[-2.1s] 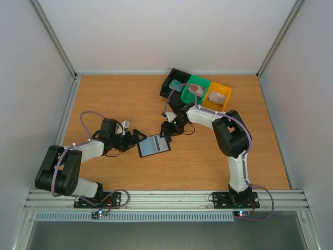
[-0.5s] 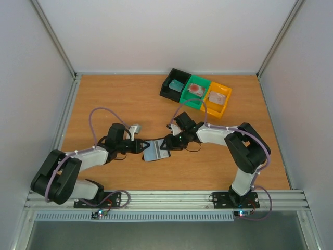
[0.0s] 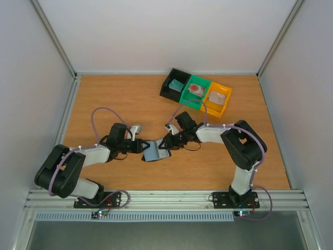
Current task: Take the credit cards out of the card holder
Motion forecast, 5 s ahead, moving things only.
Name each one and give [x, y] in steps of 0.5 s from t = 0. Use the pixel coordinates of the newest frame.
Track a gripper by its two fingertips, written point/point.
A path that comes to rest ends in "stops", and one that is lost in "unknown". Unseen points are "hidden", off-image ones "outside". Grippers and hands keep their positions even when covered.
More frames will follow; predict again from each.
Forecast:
black card holder with clear sleeves: [156, 151] [157, 151] [157, 146] [157, 142] [158, 137] [159, 129] [160, 122] [161, 122] stops
white patterned credit card: [162, 149] [162, 151] [163, 145] [165, 140] [168, 136] [166, 131] [157, 129] [157, 132] [159, 133] [160, 135] [160, 136]
robot's left gripper: [148, 145]/[149, 145] [148, 145]/[149, 145] [147, 145]/[150, 146] [147, 139]/[156, 142] [154, 133]/[158, 144] [158, 133]/[158, 134] [158, 125]/[159, 126] [159, 127]/[159, 128] [160, 130]/[160, 131] stops
robot's right gripper: [159, 149]/[161, 148] [156, 146]/[158, 144] [158, 146]/[158, 146] [165, 137]/[165, 137] [169, 133]/[169, 133] [168, 135]/[169, 127] [164, 137]/[163, 126] [167, 134]/[167, 126] [164, 136]/[163, 131] [163, 136]/[163, 136] [170, 132]/[170, 132]

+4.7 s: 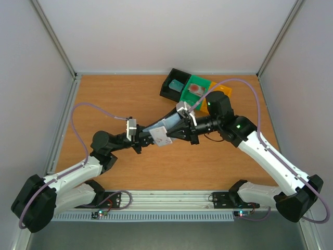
black card holder with clear sleeves: [162, 125] [162, 124] [162, 124] [162, 124] [162, 127] [160, 128] [159, 125] [164, 125] [163, 126] [163, 143] [163, 160]
white patterned credit card: [161, 136] [160, 135] [160, 135] [160, 135] [164, 134] [164, 134] [166, 125] [166, 128] [180, 121] [187, 115] [193, 109]
robot's left gripper: [160, 131]/[161, 132] [161, 131]/[161, 132] [161, 131]/[161, 132] [161, 131]/[161, 132] [160, 129]/[161, 134] [159, 125]/[161, 135] [160, 125]/[162, 140] [161, 132]/[161, 133] [161, 131]/[161, 132] [161, 145]/[161, 145] [159, 160]/[161, 162]
robot's right gripper: [167, 134]/[167, 134] [171, 133]/[171, 132] [167, 132]/[166, 129] [165, 133]/[165, 133] [170, 132]/[170, 132] [170, 131]/[170, 131] [171, 124]/[171, 124] [172, 127]/[172, 127] [184, 122]/[184, 121] [198, 104]/[198, 104] [198, 108]/[198, 108]

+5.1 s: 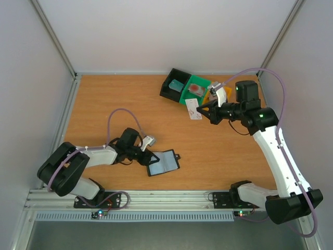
white patterned credit card: [194, 109] [188, 115] [165, 149] [164, 151] [154, 122] [148, 107] [144, 104] [145, 104] hidden hidden hidden
robot's left gripper: [155, 156]/[159, 160] [143, 134]/[152, 140] [157, 144]/[154, 164] [158, 152]/[158, 152] [152, 125]/[153, 125] [143, 111]/[143, 111] [143, 110]/[143, 110] [144, 109]/[144, 109] [136, 115]/[145, 114] [130, 124]/[142, 121] [129, 126]/[141, 122]
robot's right gripper: [198, 109]/[198, 109] [191, 114]/[191, 114] [167, 148]/[167, 147] [166, 149]/[166, 149] [169, 134]/[168, 118] [148, 122]/[145, 109] [147, 108]/[145, 103] [144, 102]/[144, 102] [175, 81]/[175, 81] [219, 92]/[219, 92] [219, 92]/[219, 92]

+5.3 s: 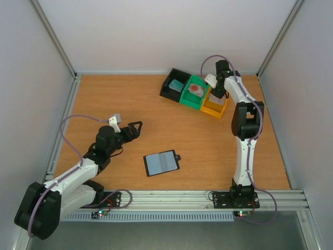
robot's left gripper: [128, 127]/[141, 122] [128, 128]/[140, 122] [128, 128]/[140, 122] [128, 132]/[141, 127] [133, 152]/[145, 151] [142, 161]/[153, 161] [148, 165]/[148, 165] stops
robot's right gripper: [218, 92]/[218, 92] [217, 96]/[217, 94] [218, 98]/[219, 86] [215, 86]/[224, 70] [165, 154]/[170, 146] [164, 162]/[171, 157] [155, 163]/[162, 159] [173, 164]/[181, 159] [168, 167]/[176, 160] [167, 170]/[176, 162] [166, 168]/[167, 167]

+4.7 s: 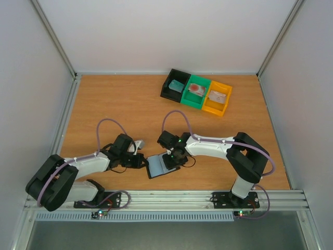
black card holder with clear sleeves: [163, 165] [162, 165] [163, 165] [163, 165] [163, 165] [163, 165] [165, 161] [171, 151] [167, 149] [163, 147] [161, 147]
white patterned credit card: hidden hidden [158, 166] [158, 165] [158, 166] [158, 166] [161, 161] [165, 152] [162, 151] [159, 151] [158, 151]
robot's left gripper: [148, 163]/[148, 163] [148, 163]/[148, 163] [148, 163]/[148, 163] [148, 163]/[148, 163] [148, 163]/[148, 163] [148, 163]/[148, 163] [147, 158]/[154, 160] [150, 153]/[156, 156] [155, 149]/[158, 153] [158, 148]/[158, 149] [157, 148]/[157, 148]
robot's right gripper: [167, 169]/[172, 164] [159, 167]/[161, 164] [157, 164]/[162, 159] [172, 155]/[178, 149] [158, 159]/[162, 155] [158, 163]/[160, 162] [165, 156]/[165, 156] [169, 149]/[169, 149] [164, 148]/[164, 148] [166, 148]/[166, 148] [165, 152]/[165, 150]

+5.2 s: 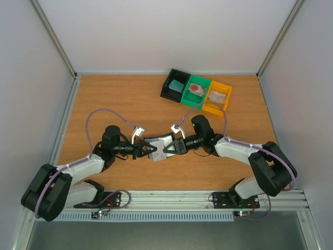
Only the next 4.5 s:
black card holder with clear sleeves: [160, 146] [164, 148] [166, 149] [166, 149] [161, 150] [156, 155] [158, 156] stops
white patterned credit card: [158, 151] [160, 152] [162, 152] [167, 150] [173, 141] [175, 133] [169, 148] [163, 157] [163, 144] [144, 108]
robot's left gripper: [157, 148]/[157, 148] [156, 148]/[157, 149] [156, 148]/[157, 149] [156, 149]/[157, 149] [154, 150]/[154, 150] [154, 146]/[156, 148] [150, 141]/[152, 155] [155, 156]/[152, 168] [158, 153]/[158, 153] [140, 109]/[140, 109]
robot's right gripper: [164, 151]/[164, 150] [164, 150]/[164, 150] [167, 151]/[167, 151] [169, 150]/[170, 150] [181, 145]/[181, 145] [182, 130]/[182, 130] [175, 143]/[175, 143] [165, 156]/[165, 156] [167, 154]/[166, 148] [162, 124]/[162, 111]

